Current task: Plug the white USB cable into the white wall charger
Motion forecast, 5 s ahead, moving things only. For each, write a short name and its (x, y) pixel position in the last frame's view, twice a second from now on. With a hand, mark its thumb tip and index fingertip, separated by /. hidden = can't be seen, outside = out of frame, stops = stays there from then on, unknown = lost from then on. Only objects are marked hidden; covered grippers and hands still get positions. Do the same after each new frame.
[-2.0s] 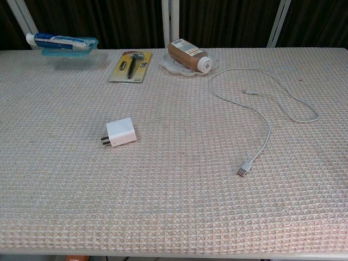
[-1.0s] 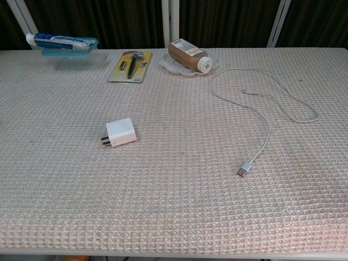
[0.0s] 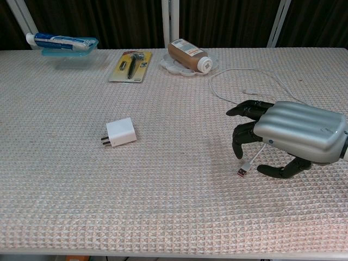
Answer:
white wall charger: (121, 132) (121, 132) (121, 132) (121, 132) (121, 132) (121, 132) (121, 131) (120, 128) (121, 127) (122, 126) (120, 108)
white USB cable: (263, 105) (263, 105) (263, 105) (265, 99) (270, 92) (276, 87) (277, 88) (278, 88) (278, 89) (278, 89) (272, 90)
left robot hand: outside outside outside outside outside (84, 144)/(108, 102) (102, 147)/(117, 109) (115, 138)/(124, 103) (115, 137)/(122, 113) (116, 136)/(121, 114) (118, 120)/(114, 99)
right robot hand: (259, 169)/(239, 158) (253, 170)/(239, 162) (253, 167)/(242, 162) (261, 146)/(251, 140) (289, 97)/(280, 89) (316, 65)/(307, 57) (322, 68)/(313, 60) (326, 70)/(318, 61) (326, 71)/(318, 64) (326, 73)/(319, 65) (295, 74)/(287, 66)

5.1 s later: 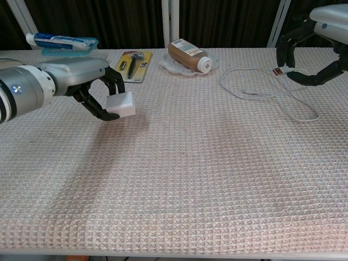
white wall charger: (120, 105) (104, 77) (111, 70) (121, 66) (126, 64) (132, 64) (134, 64) (135, 65) (136, 66) (138, 66) (140, 66)
white USB cable: (270, 90) (260, 89) (251, 87) (245, 86) stops
left robot hand: (118, 116)/(113, 96) (102, 90)/(95, 67) (107, 83)/(104, 58) (117, 79)/(114, 53) (122, 76)/(118, 51) (128, 76)/(123, 50) (130, 76)/(125, 50) (131, 77)/(126, 51) (133, 78)/(128, 52) (135, 77)/(129, 52) (138, 78)/(131, 53)
right robot hand: (288, 74)/(281, 66) (223, 72)/(217, 64) (185, 71)/(180, 63) (165, 70)/(162, 61) (161, 70)/(159, 61) (160, 68)/(158, 60) (159, 70)/(157, 62) (159, 70)/(158, 63) (158, 71)/(157, 64) (158, 73)/(157, 64) (162, 81)/(166, 65)

